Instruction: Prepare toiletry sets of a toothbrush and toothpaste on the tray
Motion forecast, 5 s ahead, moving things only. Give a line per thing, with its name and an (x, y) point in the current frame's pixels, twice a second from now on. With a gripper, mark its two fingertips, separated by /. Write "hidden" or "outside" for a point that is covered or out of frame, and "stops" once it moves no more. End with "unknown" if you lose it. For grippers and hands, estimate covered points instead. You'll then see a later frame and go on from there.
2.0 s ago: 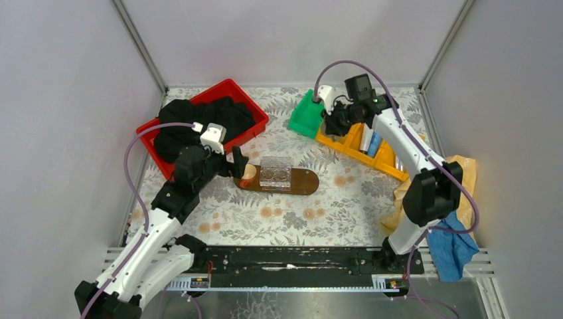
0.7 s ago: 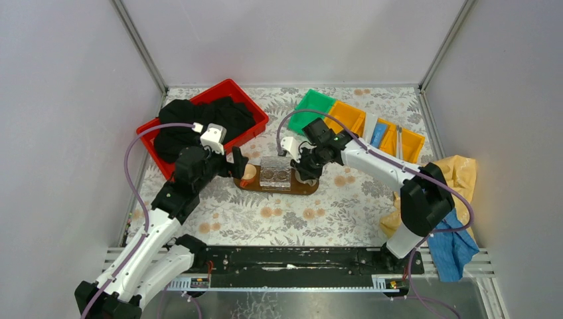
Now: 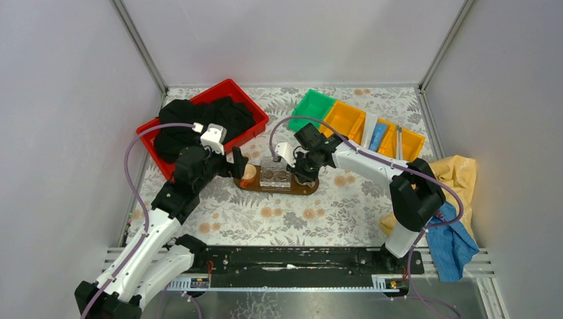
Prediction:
robot's right gripper: (301, 181)/(302, 180) (302, 182)/(303, 182) (302, 186)/(303, 180) (305, 184)/(306, 174) (333, 156)/(340, 146) (361, 129)/(372, 129) (374, 118)/(382, 119) (370, 121)/(377, 123) (368, 121)/(375, 124) (366, 121)/(370, 123) (369, 121)/(370, 122)

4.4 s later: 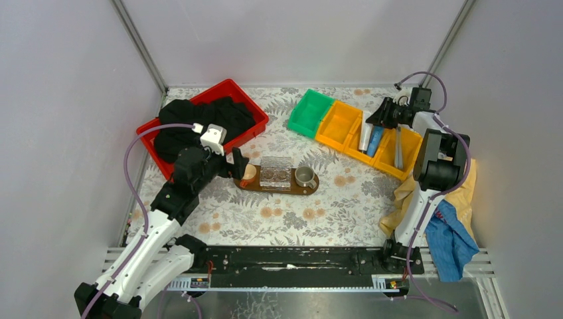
white toothpaste tube: (365, 131) (366, 131) (368, 122) (357, 116) (317, 127) (288, 139) (274, 148) (267, 146) (272, 146) (274, 153) (275, 158)
robot's left gripper: (224, 150)/(248, 157) (224, 150)/(248, 157) (224, 150)/(248, 157) (226, 150)/(249, 158) (226, 150)/(249, 158) (224, 150)/(247, 157) (223, 149)/(247, 157) (224, 148)/(247, 156) (247, 138)/(260, 153) (251, 129)/(259, 144) (268, 134)/(273, 144)
robot's right gripper: (366, 121)/(370, 123) (369, 121)/(369, 122) (377, 109)/(377, 109) (369, 104)/(369, 103) (323, 115)/(323, 114) (288, 132)/(288, 131) (275, 137)/(275, 137) (268, 136)/(268, 136) (273, 136)/(273, 135) (276, 142)/(276, 141) (275, 147)/(274, 146)

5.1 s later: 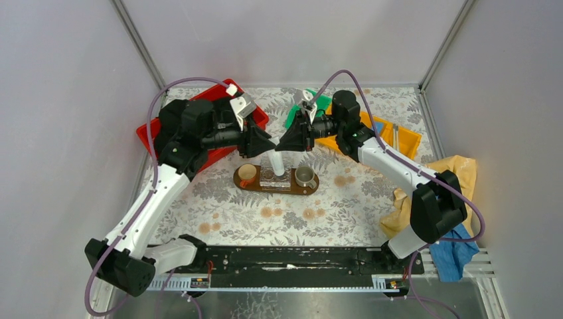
robot's left gripper: (271, 137)/(275, 144) (273, 144)/(273, 144) (268, 142)/(268, 142) (272, 141)/(272, 141) (270, 137)/(270, 137) (271, 140)/(271, 140) (271, 143)/(271, 143) (272, 147)/(272, 147) (271, 148)/(271, 148) (271, 147)/(272, 149) (262, 129)/(272, 146)
robot's right gripper: (275, 148)/(275, 147) (276, 154)/(274, 144) (304, 152)/(304, 133) (312, 156)/(313, 138) (314, 155)/(315, 137) (315, 155)/(316, 137) stops

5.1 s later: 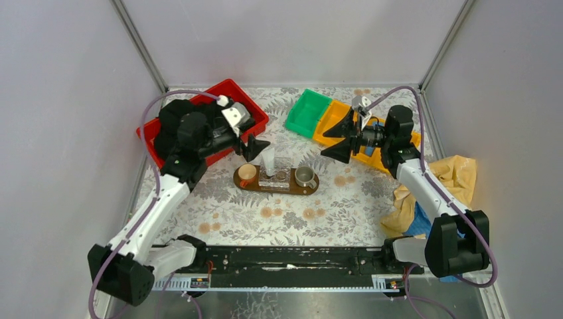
blue toothpaste tube: (374, 139) (374, 139) (374, 139) (373, 139) (368, 138) (364, 137) (365, 137) (365, 137) (365, 138) (364, 140) (366, 124)
robot's left gripper: (254, 120)/(269, 140) (226, 128)/(249, 141) (217, 138)/(242, 148) (217, 138)/(241, 148) (217, 138)/(241, 148) (217, 138)/(241, 148) (217, 138)/(242, 149) (217, 138)/(242, 149) (217, 138)/(242, 149) (217, 138)/(242, 149) (224, 142)/(246, 153)
robot's right gripper: (321, 152)/(323, 134) (342, 118)/(355, 111) (365, 124)/(376, 124) (368, 130)/(382, 131) (365, 129)/(374, 129) (363, 126)/(373, 126) (365, 123)/(376, 124) (364, 123)/(375, 124) (367, 125)/(371, 126) (368, 127)/(370, 128) (372, 111)/(373, 111)

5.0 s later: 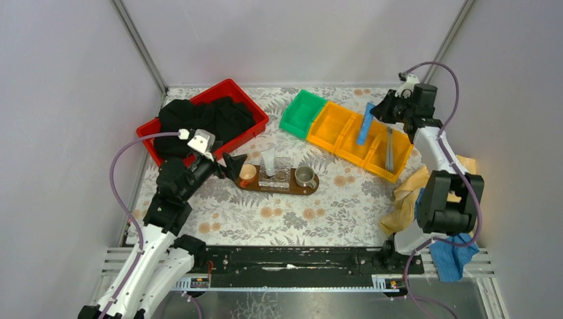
blue toothpaste tube: (366, 123) (353, 117) (349, 120) (339, 135) (338, 138) (335, 147) (330, 154) (325, 152) (314, 152) (292, 152) (285, 153)
robot's left gripper: (225, 142)/(247, 154) (258, 145)/(267, 159) (299, 148)/(305, 162) (329, 138)/(335, 148) (335, 145)/(336, 148) (329, 155)/(330, 159) (325, 158)/(326, 162) (321, 156)/(322, 160) (272, 128)/(285, 146) (219, 143)/(244, 152) (215, 144)/(241, 153)
robot's right gripper: (372, 111)/(373, 111) (362, 104)/(362, 103) (361, 103)/(361, 103) (346, 117)/(346, 117) (345, 119)/(345, 119) (344, 130)/(344, 121) (338, 136)/(337, 131) (335, 138)/(335, 138) (324, 138)/(324, 138) (295, 140)/(295, 140) (287, 142)/(287, 142)

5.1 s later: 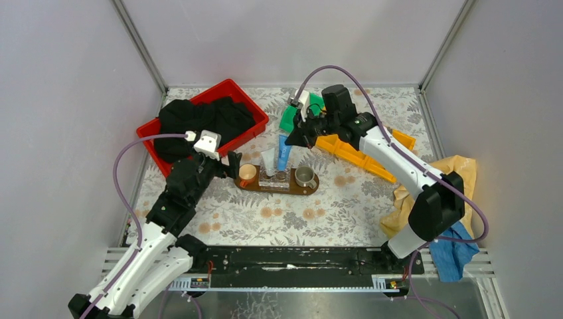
blue toothpaste tube: (284, 153) (284, 152) (283, 152) (283, 153) (282, 156) (281, 161) (282, 165) stops
robot's right gripper: (286, 142)/(286, 142) (286, 140)/(286, 140) (285, 139)/(285, 139) (284, 142)/(284, 142) (284, 144)/(284, 144) (281, 150)/(281, 150) (282, 153)/(282, 153) (280, 157)/(280, 155) (281, 159)/(284, 147) (306, 153)/(312, 137) (359, 132)/(373, 126)

